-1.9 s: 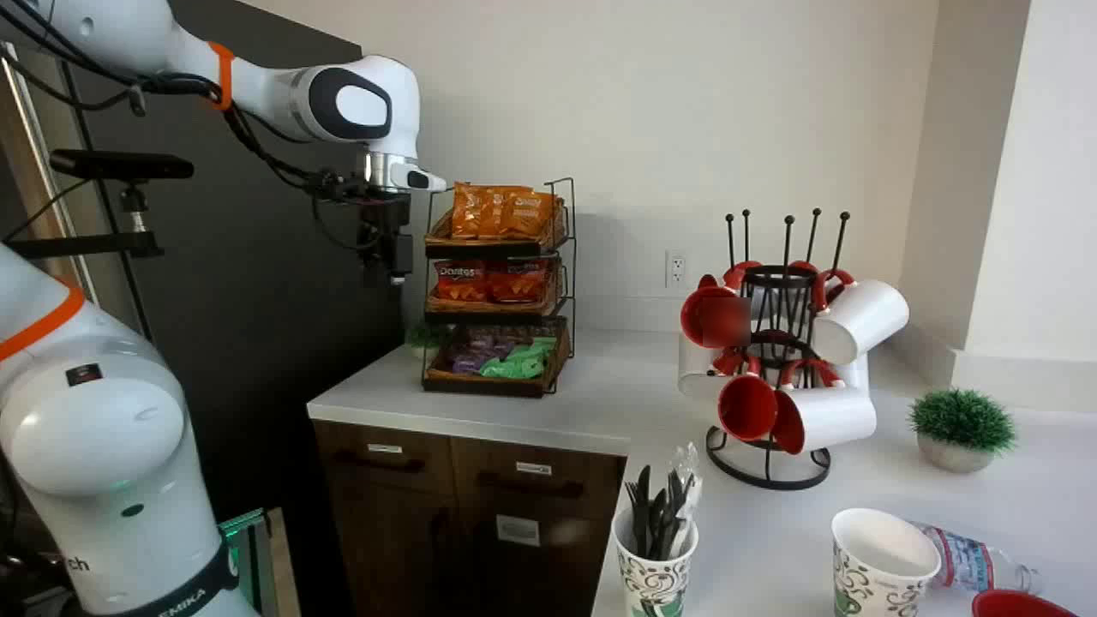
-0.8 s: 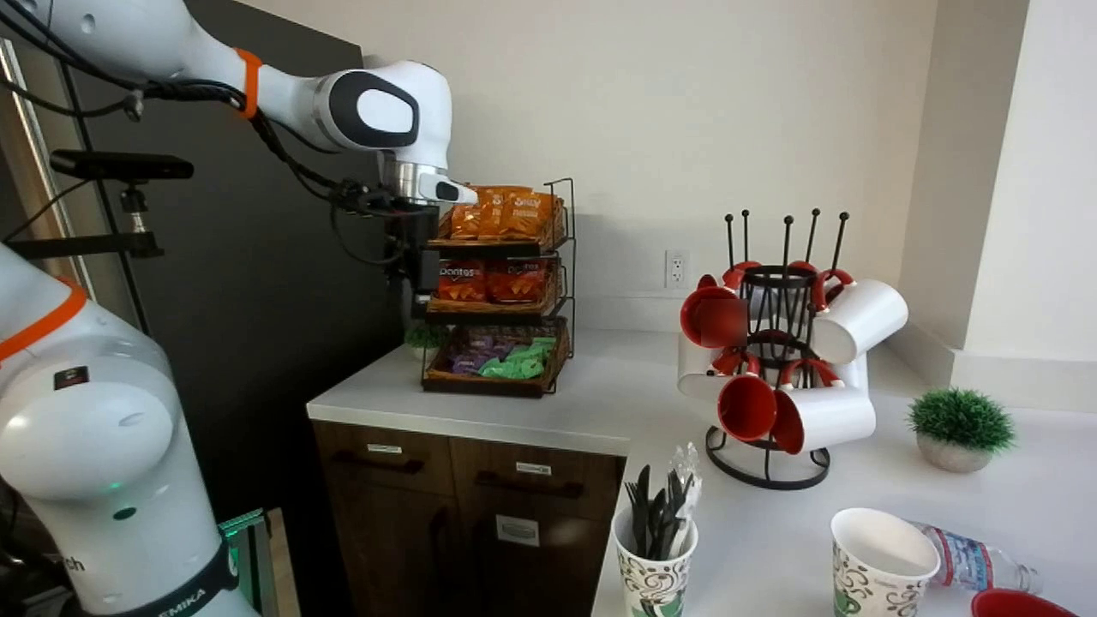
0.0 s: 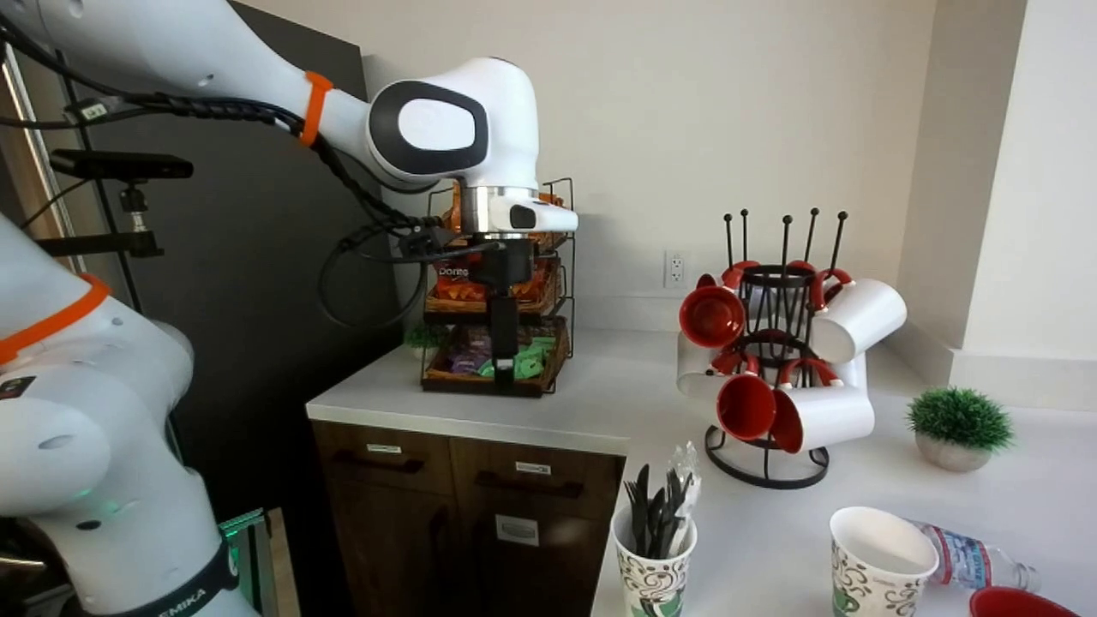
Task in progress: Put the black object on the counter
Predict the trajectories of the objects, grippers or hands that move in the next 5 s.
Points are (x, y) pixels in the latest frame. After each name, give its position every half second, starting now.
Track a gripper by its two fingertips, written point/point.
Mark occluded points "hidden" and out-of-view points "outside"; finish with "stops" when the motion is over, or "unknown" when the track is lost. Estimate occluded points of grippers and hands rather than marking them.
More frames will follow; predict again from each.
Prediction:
gripper: (505, 388)/(500, 366) (508, 391)/(508, 371) (539, 395)/(557, 382) (568, 422)/(608, 407) (579, 439)/(626, 423) (590, 434)/(639, 412) (602, 447)/(651, 421) (614, 463)/(644, 448) (623, 477)/(642, 467) (635, 478)/(644, 474) (641, 475)/(642, 475)

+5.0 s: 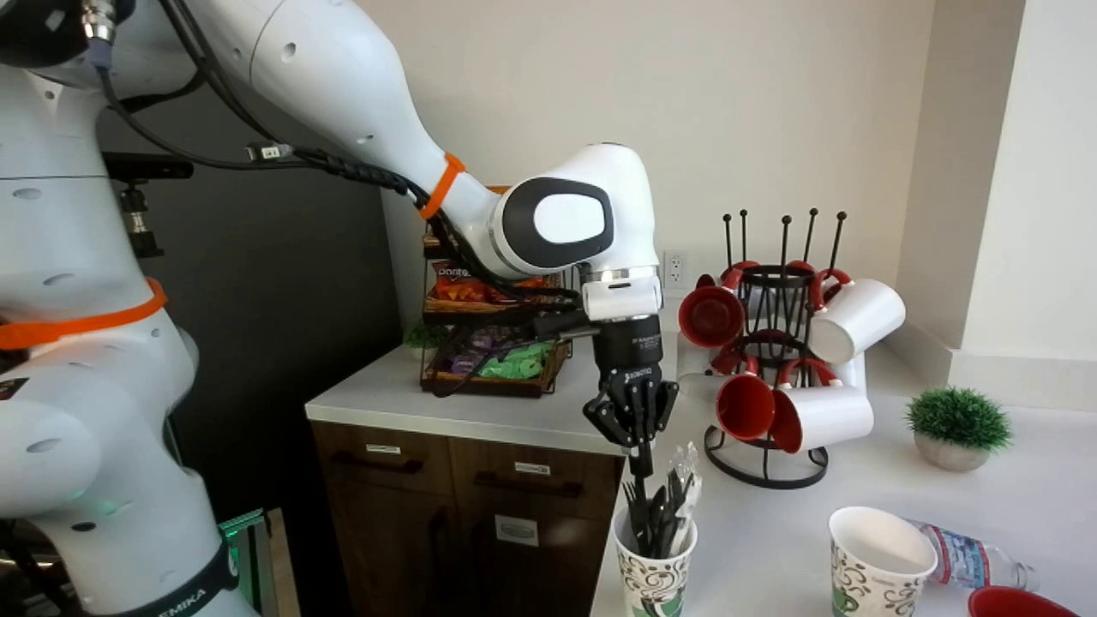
black plastic utensil: (644, 524) (662, 509) (662, 490) (668, 508) (674, 525) (681, 541) (695, 535) (709, 528) (711, 513) (695, 492) (690, 457)
patterned paper cup with cutlery: (655, 569) (676, 558) (658, 552) (661, 562) (663, 573) (666, 583) (683, 580) (701, 577) stops
gripper: (641, 475)/(642, 475) (652, 461)/(654, 460) (653, 439)/(655, 438) (655, 442)/(657, 441) (662, 459)/(664, 458) (673, 469)/(675, 468) (694, 459)/(696, 458) (700, 461)/(702, 460) (700, 456)/(702, 455) (680, 431)/(682, 431) (676, 407)/(678, 406)

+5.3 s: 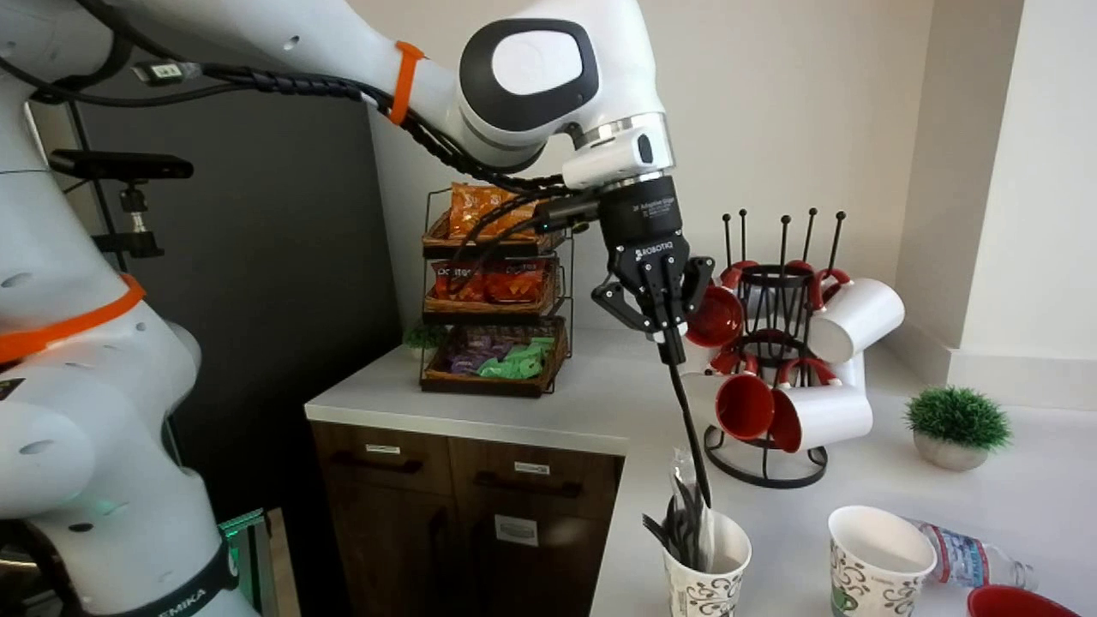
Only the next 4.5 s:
gripper: (674, 367)/(676, 366) (697, 350)/(699, 349) (753, 491)/(756, 490) outside outside outside outside outside (660, 497)/(730, 484) (615, 375)/(691, 363)

